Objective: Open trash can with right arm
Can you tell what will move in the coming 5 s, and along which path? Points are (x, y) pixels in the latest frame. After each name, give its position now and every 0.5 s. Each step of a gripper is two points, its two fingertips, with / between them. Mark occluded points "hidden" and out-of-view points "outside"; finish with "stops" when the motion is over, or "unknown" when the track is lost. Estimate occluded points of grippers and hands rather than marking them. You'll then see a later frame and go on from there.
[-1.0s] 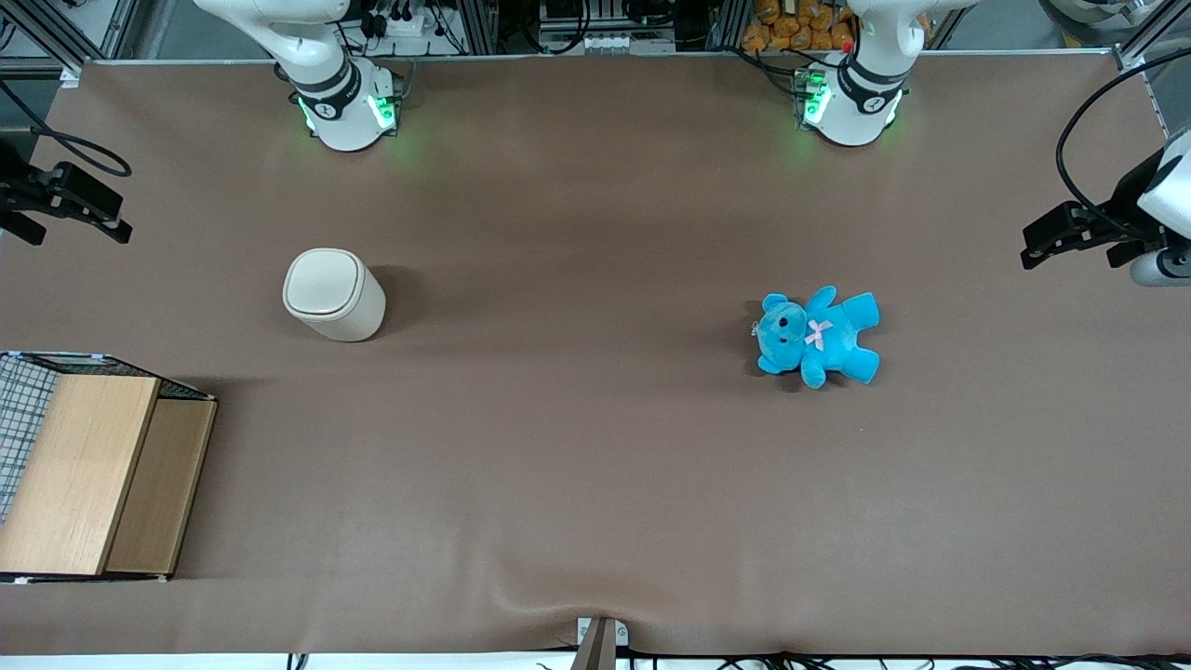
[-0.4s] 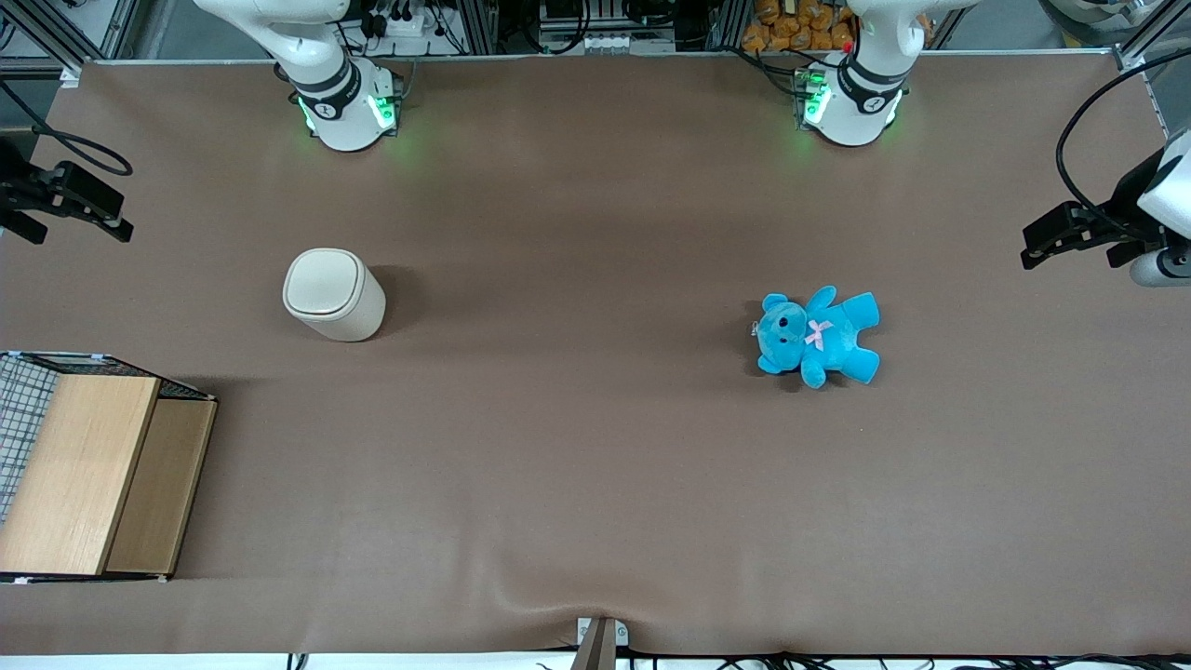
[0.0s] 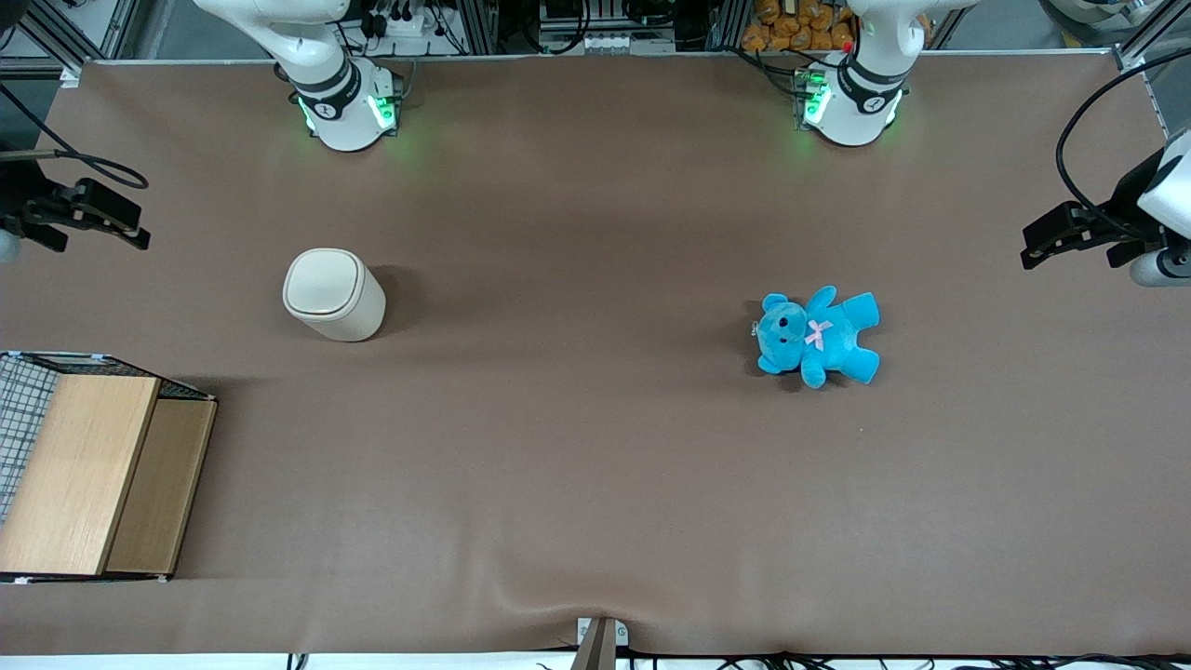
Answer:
left gripper: (145, 247)/(149, 236) (184, 247)/(188, 236) (226, 251)/(228, 240) (252, 252)/(254, 243) (269, 255)/(270, 248) (283, 262)/(283, 255) (289, 269)/(289, 261) (296, 275)/(296, 268) (299, 274)/(299, 267) stops

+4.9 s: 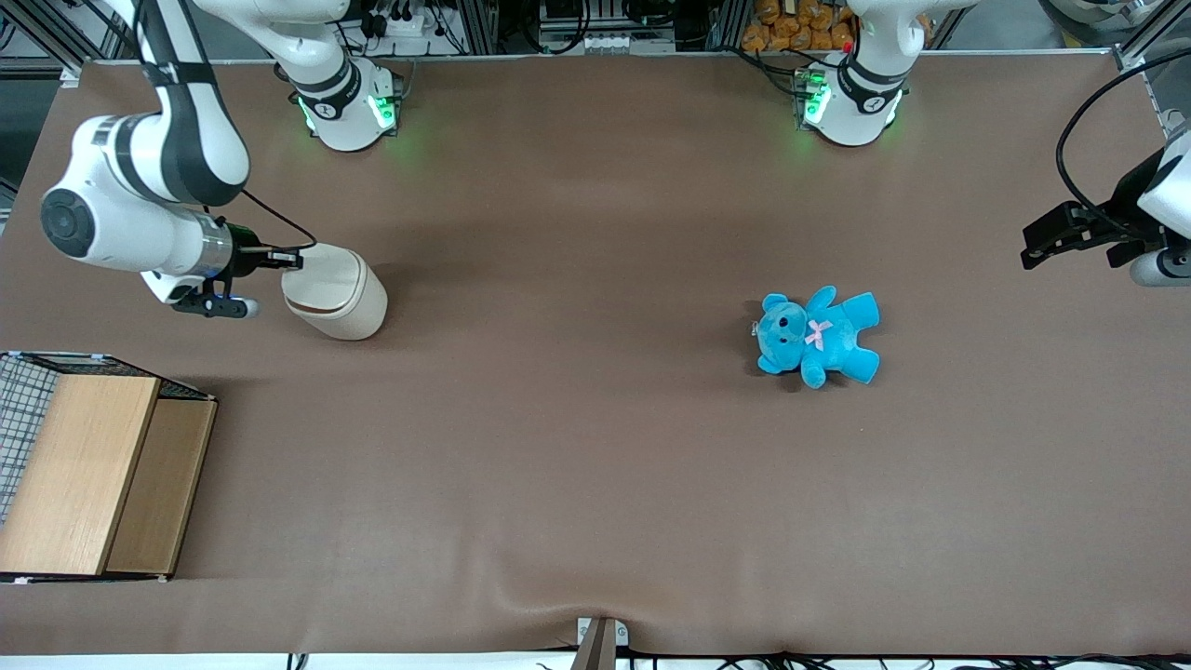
left gripper: (301, 266)/(303, 259) (284, 260)/(287, 252) (267, 254)/(270, 245) (233, 246)/(238, 236) (189, 237)/(195, 226) (145, 229)/(152, 216) (110, 240)/(118, 227) (109, 253)/(116, 240) (114, 257)/(120, 243) stops

